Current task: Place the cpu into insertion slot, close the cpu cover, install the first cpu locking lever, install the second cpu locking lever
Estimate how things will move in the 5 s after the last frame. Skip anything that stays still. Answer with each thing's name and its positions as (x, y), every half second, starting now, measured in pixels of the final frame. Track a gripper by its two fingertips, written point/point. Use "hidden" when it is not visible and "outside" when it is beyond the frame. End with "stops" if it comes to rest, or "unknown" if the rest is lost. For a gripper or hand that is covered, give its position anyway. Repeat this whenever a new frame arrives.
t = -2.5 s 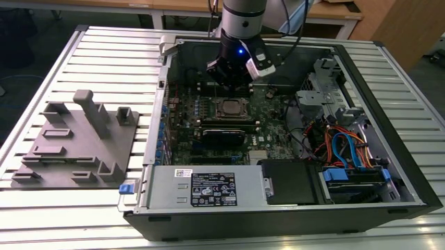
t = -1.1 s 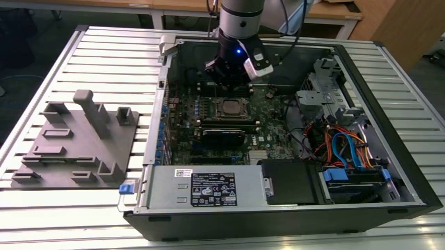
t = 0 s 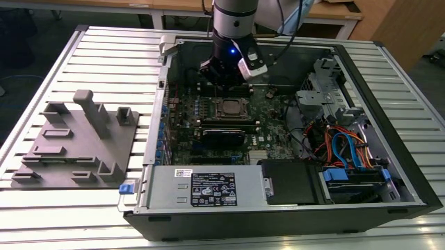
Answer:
gripper: (224, 99)/(224, 99) (224, 99)/(224, 99) (224, 99)/(224, 99) (222, 99)/(222, 99) (216, 99)/(216, 99) (212, 98)/(212, 98) (212, 97)/(212, 97) (212, 97)/(212, 97) (211, 96)/(211, 96) (211, 94)/(211, 94) (211, 91)/(211, 91)

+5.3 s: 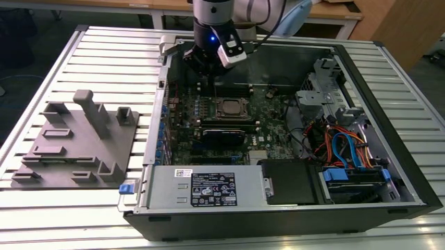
metal cpu locking lever: (216, 92) (216, 92) (216, 92) (216, 92) (217, 92) (218, 91) (218, 91) (225, 92) (229, 92) stops

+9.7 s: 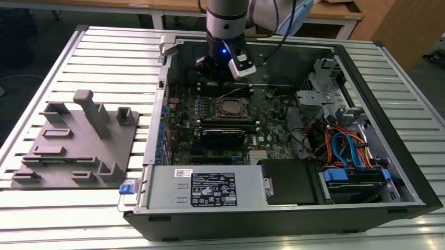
gripper: (220, 93)/(220, 93) (221, 94)/(220, 94) (221, 94)/(221, 94) (221, 94)/(221, 94) (222, 94)/(222, 94) (224, 95)/(224, 95) (225, 95)/(225, 95) (225, 95)/(225, 95) stops

